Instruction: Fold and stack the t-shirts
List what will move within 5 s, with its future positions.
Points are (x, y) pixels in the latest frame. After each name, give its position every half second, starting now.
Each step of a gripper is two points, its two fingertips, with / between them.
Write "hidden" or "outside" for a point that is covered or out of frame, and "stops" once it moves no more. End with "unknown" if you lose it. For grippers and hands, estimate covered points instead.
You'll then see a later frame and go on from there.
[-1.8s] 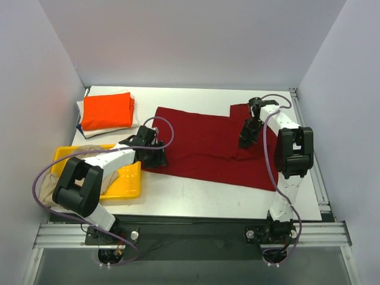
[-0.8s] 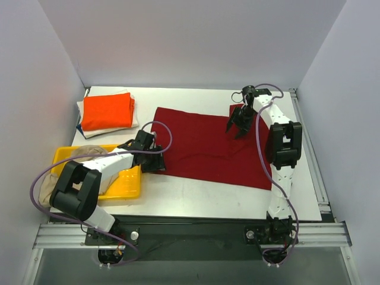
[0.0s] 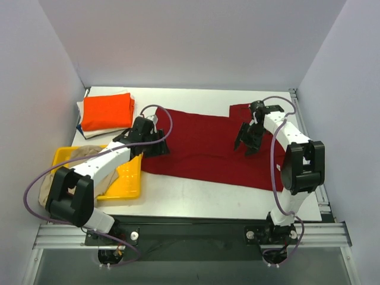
dark red t-shirt: (217, 148) (217, 148) (221, 152) (222, 161) (223, 169) stops
robot's left gripper: (160, 154)/(170, 152) (162, 160)/(172, 158) (165, 166)/(175, 165) (168, 182)/(178, 182) (165, 192)/(175, 192) (163, 188)/(175, 188) (154, 167)/(166, 164) (146, 166)/(158, 162) (143, 172)/(155, 167) (141, 174)/(154, 169) (142, 175)/(154, 170)
robot's right gripper: (235, 150)/(245, 155) (244, 167)/(253, 172) (251, 172)/(259, 179) (255, 179)/(263, 187) (256, 187)/(264, 196) (265, 172)/(273, 181) (271, 120)/(279, 127) (264, 120)/(271, 123) (260, 122)/(267, 125) (260, 116)/(267, 118) (260, 118)/(265, 120)

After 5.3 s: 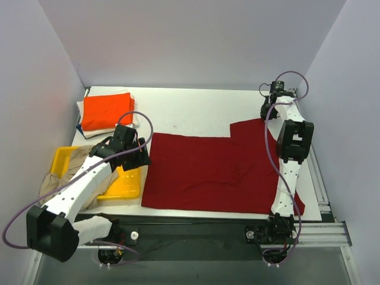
dark red t-shirt: (222, 171) (222, 171) (222, 171) (222, 171) (222, 171) (222, 171) (223, 170) (223, 164) (223, 156) (222, 159) (221, 164)
robot's left gripper: (138, 166)/(150, 162) (148, 131)/(155, 130) (151, 135)/(158, 134) (153, 132)/(156, 132) (154, 133)/(156, 133) (156, 135)/(156, 135) (155, 133)/(155, 133) (155, 123)/(155, 123) (155, 114)/(155, 114) (150, 127)/(150, 127) (147, 134)/(147, 134)
robot's right gripper: (262, 119)/(264, 120) (263, 121)/(265, 121) (264, 122)/(265, 122) (263, 122)/(265, 122) (263, 122)/(265, 123) (264, 123)/(265, 123) (269, 116)/(271, 116) (270, 105)/(272, 106) (272, 99)/(273, 100) (276, 114)/(277, 115) (282, 133)/(283, 134)

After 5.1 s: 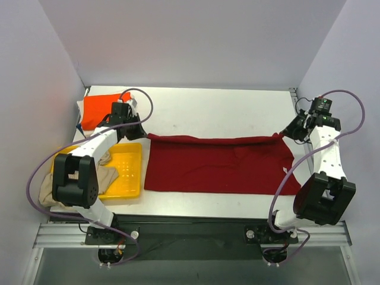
robot's left gripper: (146, 136)/(146, 136) (144, 141)/(144, 141) (143, 154)/(143, 154) (143, 158)/(148, 156) (150, 156)/(156, 154) (159, 157)/(166, 155) (159, 157)/(166, 155) (158, 160)/(165, 159) (157, 162)/(164, 160) stops
robot's right gripper: (283, 133)/(285, 134) (281, 146)/(283, 148) (280, 162)/(282, 163) (279, 168)/(284, 173) (265, 151)/(272, 156) (250, 148)/(256, 152) (249, 150)/(252, 152) (248, 152)/(249, 153) (246, 152)/(250, 154) (245, 152)/(247, 153) (243, 158)/(245, 158)

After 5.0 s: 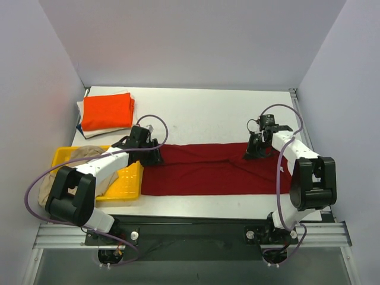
robot's left gripper: (157, 163)/(163, 162) (157, 164)/(164, 162) (157, 165)/(164, 163) (159, 166)/(165, 164) (159, 166)/(166, 164) (159, 166)/(166, 165) (159, 167)/(166, 165) (169, 152)/(176, 151) (170, 153)/(176, 152) (166, 155)/(173, 154) (166, 155)/(173, 154)
robot's right gripper: (243, 158)/(245, 158) (239, 167)/(241, 167) (236, 173)/(241, 175) (238, 171)/(246, 174) (238, 158)/(246, 160) (238, 167)/(245, 169) (236, 173)/(243, 176) (261, 145)/(268, 149) (274, 143)/(281, 147) (278, 145)/(281, 147) (282, 144)/(284, 145)

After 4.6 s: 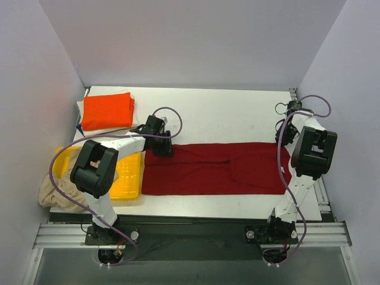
dark red t-shirt: (218, 169) (221, 168) (222, 168) (222, 168) (221, 167) (218, 162) (216, 157) (216, 156) (214, 154) (219, 150) (221, 151)
robot's left gripper: (166, 155)/(173, 154) (166, 155)/(173, 154) (163, 157)/(171, 156) (169, 162)/(177, 163) (168, 165)/(176, 165) (171, 170)/(178, 170) (169, 169)/(177, 169) (169, 171)/(177, 171) (180, 181)/(187, 182) (200, 186)/(206, 188) (211, 193)/(218, 195)
robot's right gripper: (279, 145)/(281, 146) (283, 144)/(285, 145) (280, 134)/(289, 138) (260, 145)/(269, 150) (251, 163)/(259, 167) (246, 139)/(254, 143) (245, 131)/(252, 135) (240, 152)/(247, 155) (237, 140)/(243, 144) (233, 127)/(239, 130) (231, 125)/(237, 129)

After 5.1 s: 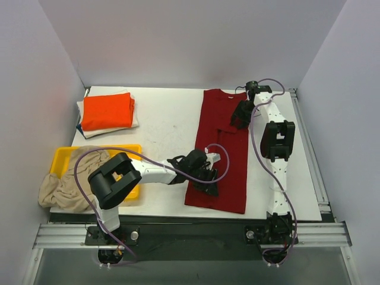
dark red t-shirt: (221, 151) (221, 151) (221, 151) (221, 151) (221, 151) (221, 151) (221, 152) (221, 157) (221, 155) (222, 145) (223, 140)
robot's left gripper: (212, 193)/(218, 195) (202, 173)/(209, 175) (179, 189)/(187, 192) (179, 191)/(187, 194) (181, 197)/(188, 200) (183, 200)/(189, 202) (187, 203)/(187, 203) (185, 212)/(185, 212) (187, 194)/(187, 194) (191, 175)/(191, 175) (199, 151)/(199, 151)
robot's right gripper: (231, 125)/(237, 128) (241, 109)/(248, 114) (237, 193)/(246, 196) (239, 207)/(245, 209) (238, 210)/(245, 212) (239, 211)/(246, 213) (241, 212)/(243, 213) (239, 221)/(241, 221) (237, 205)/(239, 206) (242, 179)/(245, 180) (247, 155)/(249, 156)

